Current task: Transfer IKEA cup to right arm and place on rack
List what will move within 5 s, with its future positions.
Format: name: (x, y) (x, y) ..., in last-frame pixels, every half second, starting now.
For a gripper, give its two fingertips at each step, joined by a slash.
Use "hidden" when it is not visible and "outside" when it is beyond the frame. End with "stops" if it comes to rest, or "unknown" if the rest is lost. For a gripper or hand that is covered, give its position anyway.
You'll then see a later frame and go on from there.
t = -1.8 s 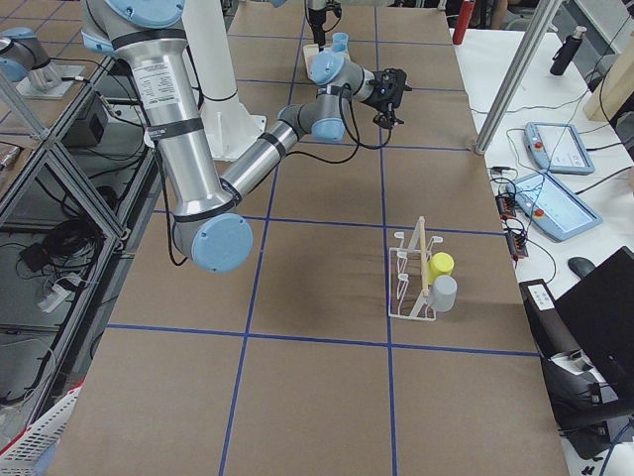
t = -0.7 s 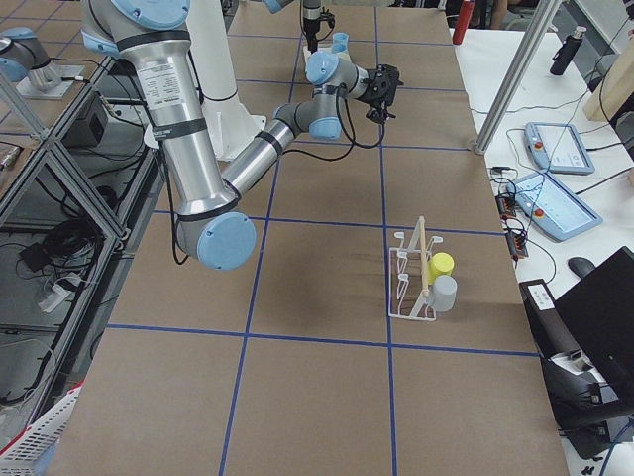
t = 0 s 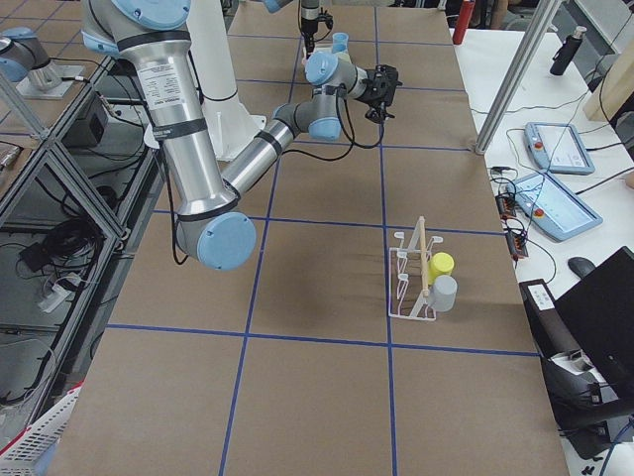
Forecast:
pink cup: (312, 60) (332, 47) (351, 33) (371, 30) (379, 32) (374, 38) (369, 44) (363, 50) (362, 53) (364, 55) (379, 71)
robot's left gripper: (309, 58)/(309, 59) (319, 34)/(319, 34) (342, 28)/(343, 28) (368, 27)/(369, 27) (370, 32)/(370, 32) (359, 44)/(359, 43) (357, 48)/(358, 48) (351, 56)/(351, 55) (346, 59)/(346, 58) (345, 63)/(349, 57) (341, 67)/(354, 43)
robot's right gripper: (400, 86)/(393, 116) (395, 84)/(389, 114) (383, 76)/(375, 105) (382, 62)/(372, 89) (382, 48)/(370, 75) (380, 46)/(368, 71) (375, 46)/(363, 71) (374, 45)/(362, 70) (373, 46)/(361, 71) (373, 50)/(364, 68) (386, 56)/(378, 75)

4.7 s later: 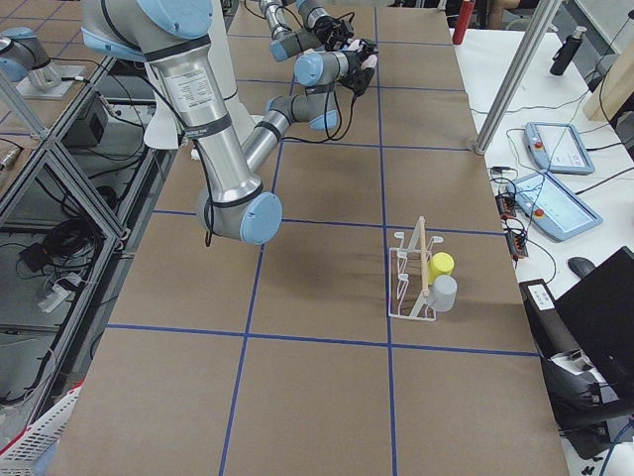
pink cup: (365, 57) (390, 82) (415, 107) (432, 148) (449, 189) (459, 220) (455, 224) (450, 229) (445, 236) (439, 245) (437, 248)
robot's left gripper: (345, 65)/(353, 52) (343, 67)/(354, 44) (357, 64)/(364, 47) (368, 49)/(373, 45) (371, 26)/(376, 29) (369, 14)/(373, 17) stops
robot's right gripper: (376, 52)/(367, 70) (398, 66)/(391, 86) (427, 101)/(423, 122) (458, 133)/(453, 153) (476, 190)/(468, 206) (476, 217)/(469, 231) (470, 219)/(463, 232) (466, 224)/(459, 237) (464, 229)/(457, 242) (463, 224)/(454, 241) (467, 207)/(459, 226)

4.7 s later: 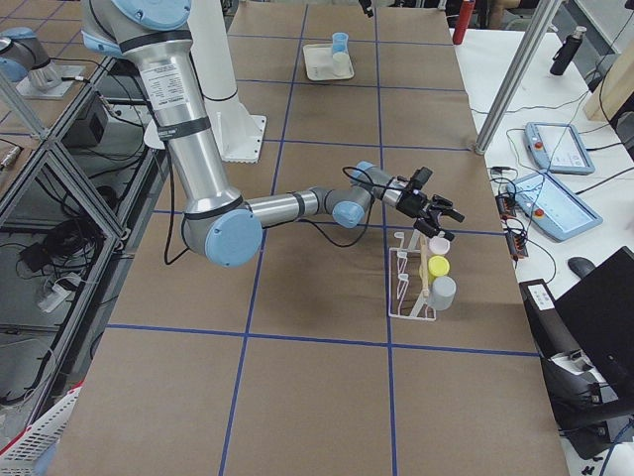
pale blue cup: (340, 43) (340, 43) (340, 43) (340, 43) (340, 43) (340, 43) (340, 43) (340, 43) (338, 42) (347, 34) (369, 16)
robot's left gripper: (367, 13)/(371, 16) (366, 11)/(369, 15) (358, 6)/(360, 13) (348, 7)/(347, 17) (346, 14)/(345, 23) (345, 19)/(346, 27) (341, 24)/(342, 32) (339, 29)/(338, 37) (337, 36)/(337, 39) (339, 32)/(339, 32) (359, 8)/(359, 8)
robot's right gripper: (463, 221)/(454, 238) (473, 188)/(466, 208) (466, 146)/(462, 171) (439, 111)/(433, 141) (420, 86)/(411, 117) (414, 79)/(404, 110) (411, 80)/(402, 110) (411, 81)/(401, 111) (410, 81)/(400, 111) (404, 80)/(396, 110) (400, 81)/(392, 111)

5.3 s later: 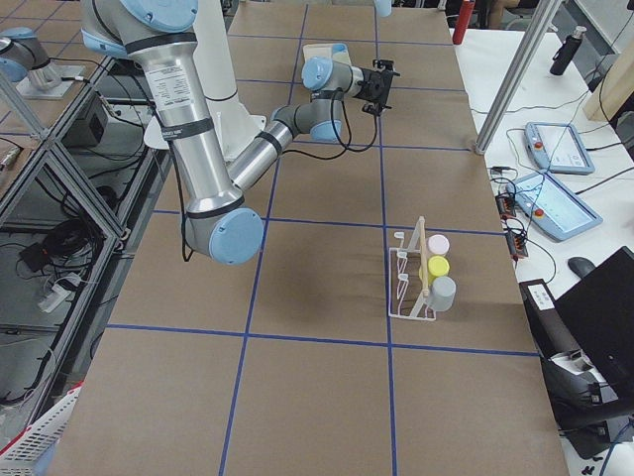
pale blue cup: (382, 5) (388, 13) (393, 20) (388, 33) (376, 49) (370, 57) (369, 59) (367, 61) (376, 66) (386, 71) (414, 101)
robot's left gripper: outside (396, 8)/(397, 8) (392, 24)/(392, 23) (369, 43)/(370, 42) (361, 56)/(361, 55) (361, 60)/(361, 59) (357, 64)/(357, 63) (354, 65)/(355, 64) (354, 69)/(355, 68) (347, 77)/(358, 55) (349, 82)/(358, 59)
robot's right gripper: (398, 77)/(390, 106) (394, 67)/(385, 96) (383, 61)/(375, 89) (378, 53)/(369, 81) (375, 48)/(366, 75) (374, 47)/(365, 75) (374, 48)/(364, 75) (373, 48)/(363, 76) (373, 50)/(364, 72) (388, 56)/(381, 79) (422, 91)/(418, 114)

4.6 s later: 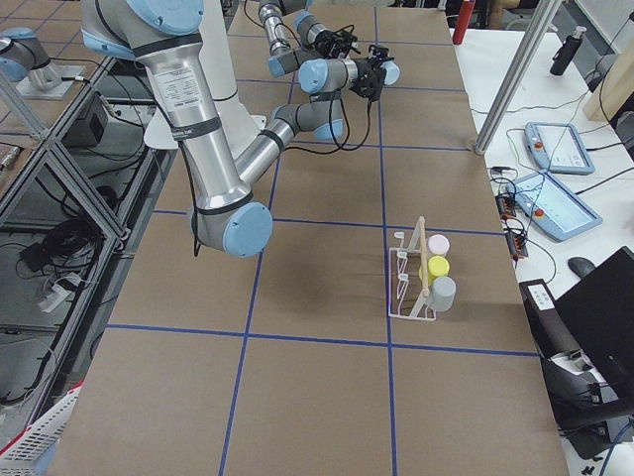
pale blue cup: (387, 71) (418, 106) (430, 153) (423, 210) (417, 259) (414, 264) (411, 269) (410, 271) (402, 279) (400, 286) (400, 285)
robot's left gripper: (347, 78)/(359, 54) (349, 83)/(358, 60) (361, 69)/(368, 56) (366, 52)/(373, 48) (368, 40)/(373, 40) (368, 38)/(374, 38) (368, 36)/(374, 36) (368, 36)/(373, 36) (367, 36)/(373, 36) (367, 34)/(373, 34) (361, 23)/(366, 26)
robot's right gripper: (393, 60)/(386, 82) (427, 97)/(423, 120) (445, 147)/(443, 168) (436, 212)/(433, 232) (428, 255)/(424, 274) (425, 262)/(421, 281) (420, 261)/(417, 279) (419, 263)/(416, 280) (417, 265)/(414, 285) (418, 255)/(414, 279) (421, 216)/(420, 243)

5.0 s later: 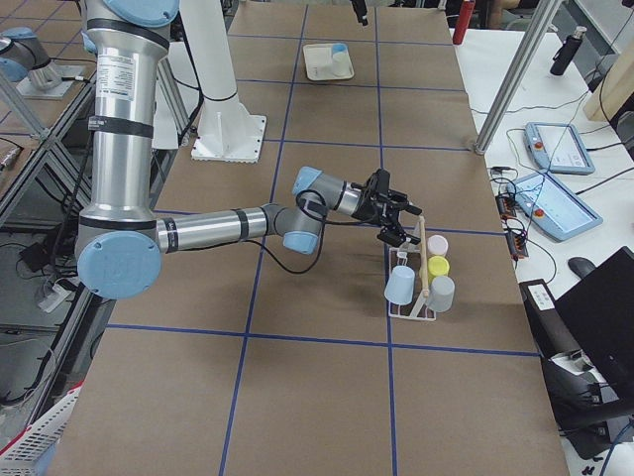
blue cup: (339, 54) (339, 54) (339, 54) (339, 54) (339, 54) (342, 47) (346, 40) (361, 40) (379, 41) (393, 42) (385, 43)
robot's left gripper: (361, 23)/(365, 26) (346, 22)/(348, 28) (341, 27)/(345, 34) (336, 35)/(339, 44) (334, 41)/(336, 49) (335, 47)/(336, 50) (341, 38)/(341, 39) (362, 16)/(362, 17) (391, 22)/(392, 22) (385, 44)/(386, 44) (375, 54)/(375, 53)
robot's right gripper: (421, 215)/(420, 242) (415, 173)/(413, 205) (409, 141)/(404, 172) (405, 116)/(397, 146) (403, 113)/(394, 143) (402, 113)/(394, 142) (402, 113)/(393, 143) (398, 114)/(389, 143) (392, 112)/(384, 141) (386, 95)/(377, 122) (382, 72)/(373, 99)

